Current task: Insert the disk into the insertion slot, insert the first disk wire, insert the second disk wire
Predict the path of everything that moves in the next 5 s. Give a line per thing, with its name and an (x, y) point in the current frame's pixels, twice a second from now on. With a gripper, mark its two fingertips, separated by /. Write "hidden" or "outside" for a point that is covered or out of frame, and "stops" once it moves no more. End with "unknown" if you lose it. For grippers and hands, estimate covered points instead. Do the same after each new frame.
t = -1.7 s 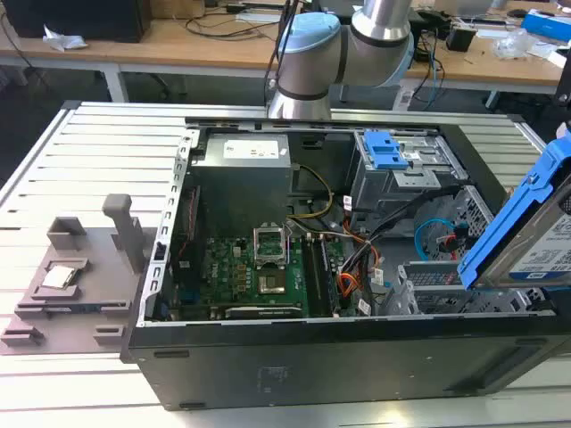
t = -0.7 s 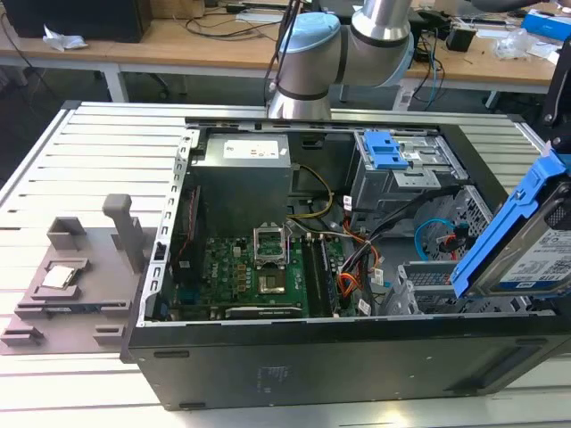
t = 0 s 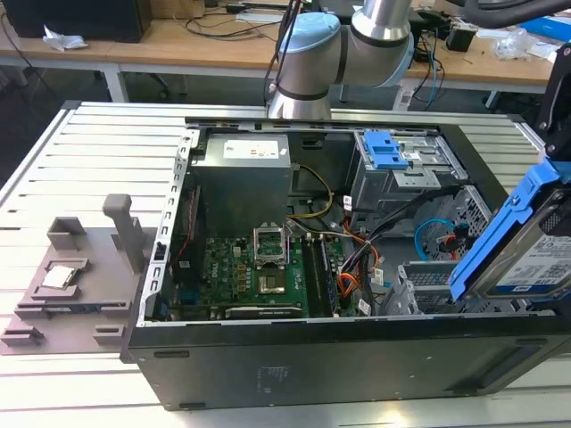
hard disk in blue caddy: (548, 237) (545, 239) (543, 242) (541, 244) (539, 244) (537, 243) (534, 242) (532, 242) (524, 238) (515, 233) (506, 229)
gripper: (540, 193)/(559, 218) (537, 196)/(557, 221) (534, 200)/(553, 225) (532, 204)/(550, 229) (530, 206)/(548, 231) (527, 210)/(545, 234) (526, 211)/(544, 236) (527, 204)/(545, 229) (508, 196)/(524, 220) (495, 186)/(510, 209) (483, 181)/(497, 203)

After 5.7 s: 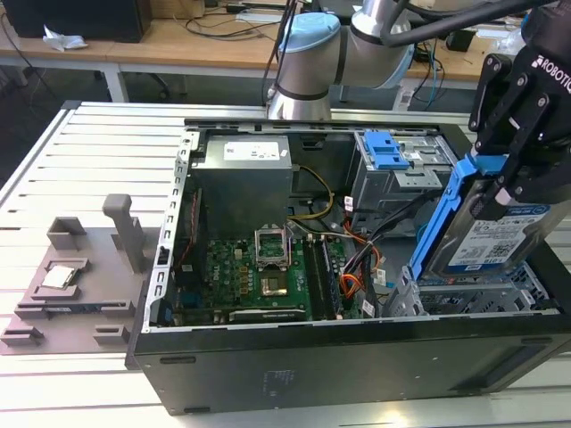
hard disk in blue caddy: (492, 222) (487, 229) (481, 237) (476, 244) (468, 257) (460, 271) (452, 284) (444, 297) (441, 302) stops
gripper: (477, 187)/(490, 209) (472, 193)/(485, 215) (466, 204)/(478, 226) (461, 212)/(472, 234) (457, 218)/(468, 240) (455, 221)/(466, 243) (455, 221)/(466, 243) (454, 218)/(468, 246) (456, 223)/(465, 241) (460, 232)/(460, 233) (460, 232)/(460, 233)

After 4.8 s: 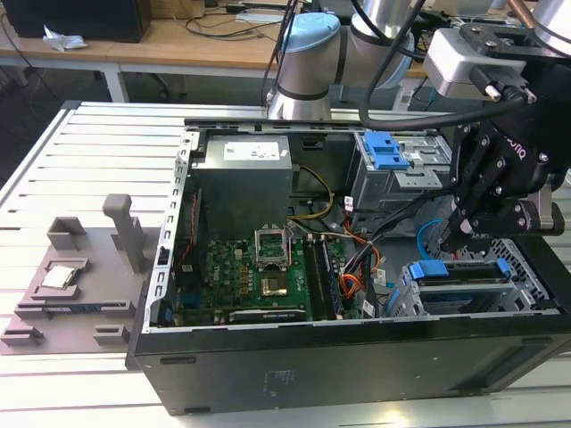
gripper: (460, 232)/(460, 233) (466, 232)/(466, 232) (484, 231)/(484, 231) (493, 230)/(493, 231) (498, 230)/(499, 230) (502, 230)/(502, 231) (506, 230)/(506, 230) (506, 230)/(506, 230) (506, 230)/(506, 230) (506, 230)/(507, 230) (502, 223)/(511, 238)

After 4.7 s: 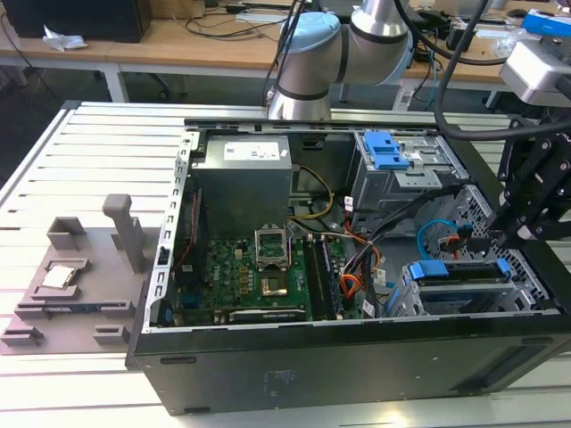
gripper: (504, 226)/(509, 234) (502, 222)/(511, 238) (497, 220)/(506, 235) (491, 229)/(500, 244) (485, 230)/(493, 244) (485, 224)/(493, 238) (483, 224)/(491, 238) (478, 231)/(486, 245) (479, 233)/(487, 247) (482, 238)/(485, 243) (483, 241)/(486, 245)

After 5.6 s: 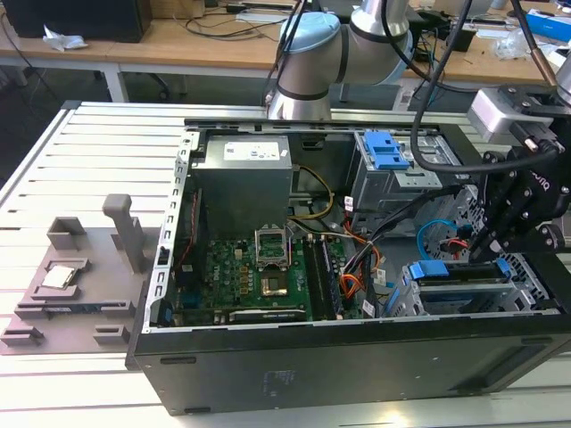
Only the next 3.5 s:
gripper: (484, 245)/(487, 250) (485, 247)/(487, 252) (484, 250)/(487, 254) stops

